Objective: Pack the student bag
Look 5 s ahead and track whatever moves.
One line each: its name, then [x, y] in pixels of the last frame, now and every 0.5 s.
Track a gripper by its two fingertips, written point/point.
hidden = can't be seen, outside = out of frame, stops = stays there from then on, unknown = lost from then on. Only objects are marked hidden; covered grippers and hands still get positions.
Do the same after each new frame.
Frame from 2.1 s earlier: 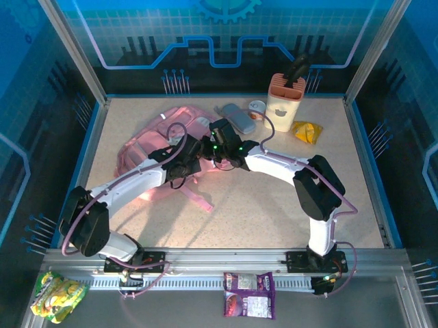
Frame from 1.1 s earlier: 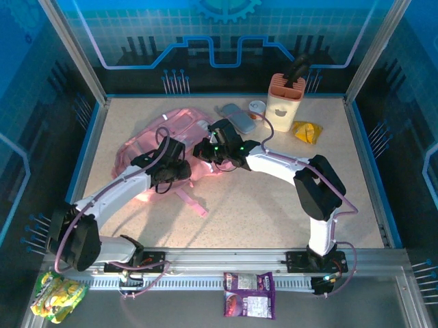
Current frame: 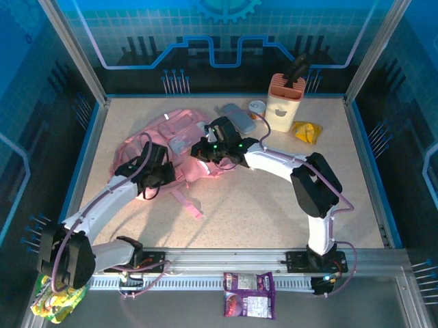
robot's left gripper: [169, 175]/[170, 175] [166, 184]/[167, 184] [184, 177]/[184, 177] [188, 176]/[189, 176] [178, 181]/[178, 181] [189, 181]/[189, 181] [193, 177]/[193, 176] [191, 181]/[191, 181] [175, 193]/[175, 192] [172, 189]/[172, 189] [168, 189]/[168, 189]
robot's right gripper: [191, 154]/[191, 154] [193, 143]/[193, 143] [194, 148]/[204, 152] [186, 158]/[193, 162] [194, 153]/[194, 153] [193, 136]/[202, 139] [202, 155]/[213, 160] [200, 166]/[200, 166] [209, 148]/[209, 148] [201, 148]/[207, 151] [194, 168]/[195, 168]

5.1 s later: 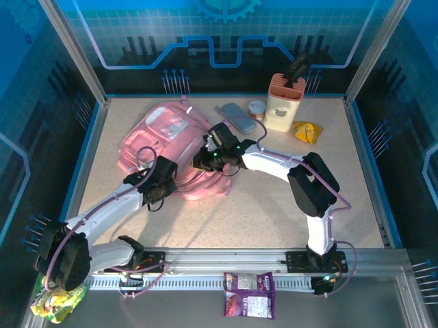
robot's left gripper: [165, 188]/[165, 188] [152, 185]/[154, 183] [159, 186]/[171, 180] [184, 179]/[196, 173] [183, 177]/[197, 171] [180, 177]/[195, 169] [179, 176]/[194, 168] [177, 176]/[192, 168] [175, 178]/[191, 170] [174, 178]/[190, 169] [172, 176]/[188, 167]
robot's right gripper: [194, 167]/[195, 167] [195, 170]/[201, 172] [221, 145]/[240, 145] [232, 131]/[253, 128] [235, 131]/[254, 124] [237, 144]/[254, 138] [235, 129]/[255, 123] [233, 130]/[252, 122] [231, 138]/[247, 131] [232, 137]/[253, 132] [227, 132]/[248, 129]

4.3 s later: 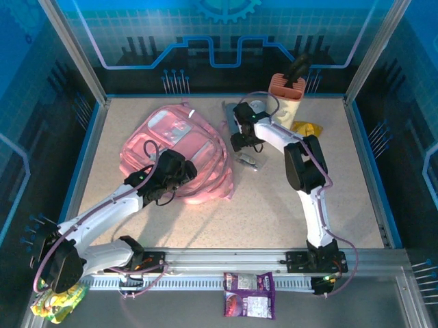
pink backpack: [178, 154] [178, 154] [178, 154] [178, 154] [178, 154] [178, 154] [178, 154] [180, 155] [184, 156] stops
blue-grey pencil case: [235, 120] [235, 118] [235, 116] [234, 118] [240, 117] [251, 134] [254, 138] [242, 150] [214, 161] [199, 156] hidden
robot's left gripper: [175, 178]/[191, 169] [173, 177]/[189, 168] [170, 176]/[187, 166] [170, 176]/[186, 166] [173, 165]/[192, 160] [192, 161]/[211, 168] [195, 161]/[204, 166] [191, 146]/[192, 146] [185, 137]/[185, 137] [184, 136]/[185, 136] [188, 144]/[201, 142]
robot's right gripper: [238, 147]/[255, 141] [228, 132]/[248, 128] [226, 131]/[247, 129] [232, 132]/[246, 131] [239, 136]/[254, 134] [250, 154]/[265, 153] [252, 156]/[268, 155] [252, 169]/[268, 166] [214, 184]/[227, 174] [194, 165]/[210, 152] [220, 169]/[238, 160]

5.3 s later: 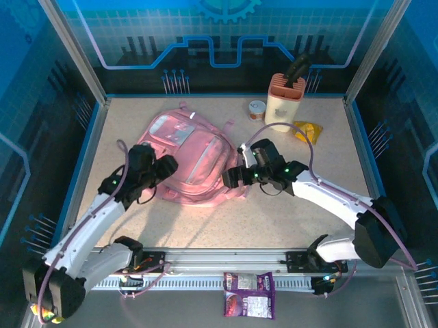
robot's left gripper: [162, 171]/[174, 163] [158, 188]/[163, 177] [166, 181]/[167, 177] [167, 176]/[167, 175] [172, 177]/[172, 176] [176, 176]/[176, 175] [180, 177]/[180, 177] stops
robot's right gripper: [224, 178]/[243, 172] [219, 189]/[237, 184] [218, 187]/[237, 183] [211, 172]/[231, 169] [213, 162]/[233, 156] [202, 193]/[218, 184] [185, 189]/[193, 186] [186, 186]/[192, 184] [188, 182]/[189, 181] [195, 184]/[195, 184] [193, 186]/[196, 185]

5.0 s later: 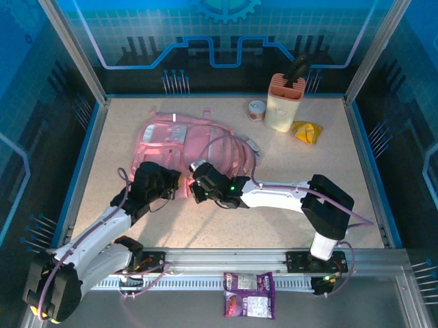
robot's left gripper: [181, 175]/[181, 175] [187, 176]/[187, 176] [190, 176]/[190, 176] [194, 167]/[194, 167] [184, 182]/[184, 176] [177, 194]/[177, 183] [177, 184]/[177, 181] [177, 175]/[177, 175] stops
robot's right gripper: [193, 187]/[196, 185] [193, 182]/[197, 181] [195, 181]/[200, 180] [197, 183]/[204, 181] [200, 186]/[209, 184] [199, 189]/[211, 186] [199, 190]/[209, 188] [195, 188]/[203, 187] [194, 180]/[200, 179] [196, 179]/[200, 178] [199, 178]/[199, 177]

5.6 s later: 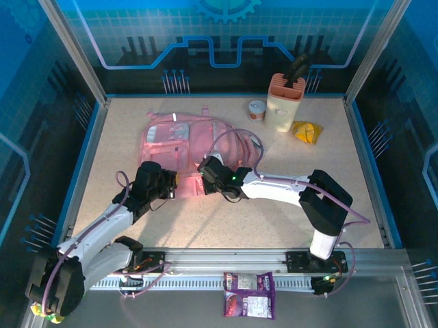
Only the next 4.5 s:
pink backpack: [194, 154] [194, 154] [193, 154] [192, 151] [191, 148] stops
robot's left gripper: [177, 175]/[177, 175] [176, 175]/[176, 175] [175, 175]/[175, 175] [165, 172]/[165, 172] [156, 158]/[158, 151] [176, 183]/[180, 170] [194, 182]/[197, 172] [199, 176]/[199, 176] [197, 175]/[197, 175] [184, 173]/[184, 173]
robot's right gripper: [211, 179]/[211, 179] [205, 180]/[208, 179] [207, 178]/[207, 178] [225, 177]/[225, 177] [211, 182]/[212, 182] [211, 184]/[211, 183] [211, 184]/[211, 184] [210, 186]/[213, 184] [211, 183]/[211, 182] [229, 171]/[229, 170]

